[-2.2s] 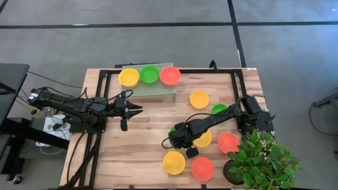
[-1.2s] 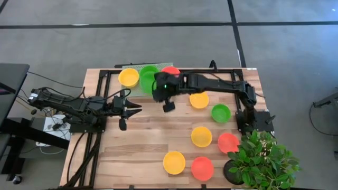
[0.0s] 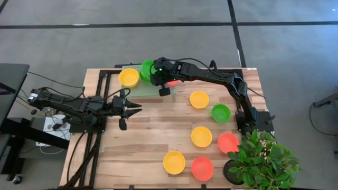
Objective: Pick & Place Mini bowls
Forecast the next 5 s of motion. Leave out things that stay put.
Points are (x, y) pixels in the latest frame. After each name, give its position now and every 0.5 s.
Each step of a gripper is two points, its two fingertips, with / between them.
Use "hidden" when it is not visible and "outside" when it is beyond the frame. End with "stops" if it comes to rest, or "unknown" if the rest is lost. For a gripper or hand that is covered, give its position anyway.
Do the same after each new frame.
yellow mini bowl: (199, 99) (199, 99) (199, 99) (199, 99) (199, 99) (199, 99) (199, 99) (199, 99) (196, 103) (179, 118) (177, 119)
robot's left gripper: (142, 106)/(142, 109) (142, 106)/(142, 109) (142, 106)/(142, 109) (143, 107)/(143, 110) (143, 107)/(143, 110) (143, 107)/(143, 110) (143, 107)/(143, 110) (143, 107)/(143, 110) (144, 108)/(144, 111) (157, 122)/(156, 125) (169, 121)/(168, 125)
robot's right gripper: (153, 80)/(153, 80) (153, 79)/(153, 78) (153, 85)/(152, 80) (167, 100)/(167, 95) (186, 111)/(186, 107) (196, 107)/(197, 104) (195, 107)/(197, 104) (196, 107)/(197, 105) (194, 113)/(194, 113) (180, 126)/(180, 126) (178, 127)/(178, 127)

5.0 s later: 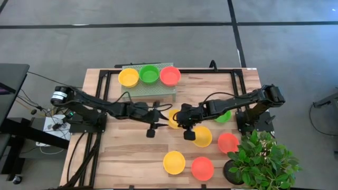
yellow mini bowl: (177, 119) (173, 119) (172, 120) (161, 117) (151, 114) (129, 79) (127, 73) (127, 74) (128, 76) stops
robot's left gripper: (169, 121)/(168, 125) (170, 122)/(169, 126) (168, 123)/(167, 126) (165, 132)/(165, 132) (151, 124)/(151, 124) (133, 88)/(133, 88) (131, 80)/(131, 80) (132, 81)/(132, 82) (133, 81)/(134, 84) (142, 90)/(143, 93) (149, 118)/(148, 122)
robot's right gripper: (178, 127)/(178, 127) (176, 127)/(176, 127) (174, 126)/(174, 126) (173, 124)/(173, 122) (173, 122)/(173, 120) (171, 121)/(170, 119) stops

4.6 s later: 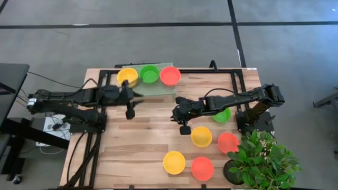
yellow mini bowl: (174, 163) (174, 163) (174, 163) (174, 163) (175, 159) (177, 153) (178, 150) (179, 147) (177, 142) (170, 134) (162, 124)
robot's left gripper: (144, 96)/(145, 100) (150, 120)/(149, 124) (152, 123)/(152, 127) (152, 122)/(152, 126) (153, 122)/(153, 126) (154, 122)/(154, 126) (154, 122)/(154, 126) (154, 122)/(154, 126) (154, 122)/(154, 126) (153, 132)/(152, 136) (157, 128)/(155, 132)
robot's right gripper: (171, 121)/(170, 119) (171, 121)/(170, 119) (174, 130)/(173, 128) (179, 143)/(178, 141) (176, 154)/(176, 153) (175, 152)/(175, 150) (177, 143)/(177, 141) (178, 135)/(178, 133) (181, 137)/(181, 136) (167, 121)/(167, 121) (167, 116)/(167, 116)

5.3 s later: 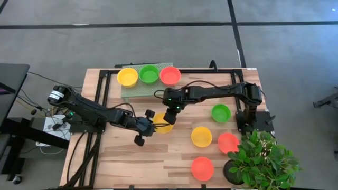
yellow mini bowl: (163, 122) (156, 128) (141, 107) (129, 80) (127, 72) (128, 74) stops
robot's left gripper: (157, 128)/(156, 130) (153, 137)/(153, 137) (140, 122)/(140, 122) (130, 84)/(130, 84) (130, 81)/(130, 81) (131, 81)/(131, 82) (130, 79)/(131, 82) (143, 103)/(143, 106) (147, 106)/(146, 109) stops
robot's right gripper: (166, 117)/(166, 116) (164, 115)/(164, 113) (174, 109)/(174, 106) (183, 113)/(183, 111) (182, 111)/(182, 109) (182, 111)/(182, 109) (182, 112)/(182, 109) (187, 124)/(187, 122) (205, 127)/(206, 125) (204, 129)/(205, 127) (203, 129)/(203, 128)

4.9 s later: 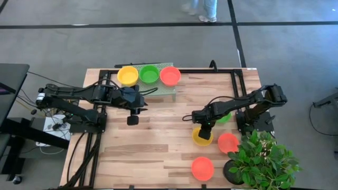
yellow mini bowl: (202, 136) (190, 133) (178, 134) (170, 126) (167, 124) (165, 124) (163, 124) (162, 125) (158, 125) (149, 111) (140, 94)
robot's left gripper: (147, 106)/(147, 109) (155, 122)/(153, 126) (162, 129)/(160, 133) (163, 134)/(161, 138) (163, 135)/(161, 138) (163, 132)/(162, 135) (160, 130)/(159, 134) (158, 135)/(158, 136) (157, 139)/(157, 139) (145, 115)/(145, 115) (130, 81)/(130, 81)
robot's right gripper: (204, 129)/(204, 127) (193, 126)/(193, 126) (178, 124)/(178, 124) (169, 117)/(169, 117) (166, 117)/(166, 117) (166, 117)/(166, 117) (166, 117)/(166, 117) (163, 117)/(163, 117) (167, 111)/(167, 109) (182, 104)/(182, 102) (182, 113)/(182, 111)

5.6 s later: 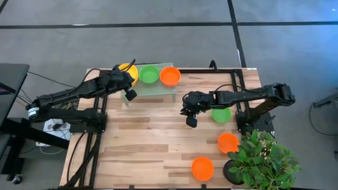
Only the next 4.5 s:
green mini bowl: (221, 113) (221, 113) (221, 113) (221, 113) (221, 113) (221, 113) (222, 113) (217, 113) (195, 112) (169, 112)
robot's left gripper: (134, 80)/(134, 80) (135, 79)/(135, 81) (139, 78)/(141, 81) (149, 104)/(150, 107) (153, 113)/(153, 116) (153, 113)/(153, 116) (153, 113)/(153, 116) (153, 113)/(153, 116) (152, 122)/(152, 125) (145, 129)/(145, 132)
robot's right gripper: (180, 114)/(180, 112) (180, 114)/(180, 112) (180, 114)/(180, 112) (181, 114)/(181, 112) (209, 117)/(210, 115) (210, 118)/(212, 117) (213, 119)/(215, 118) (212, 118)/(212, 118) (189, 119)/(189, 119) (170, 116)/(170, 116)

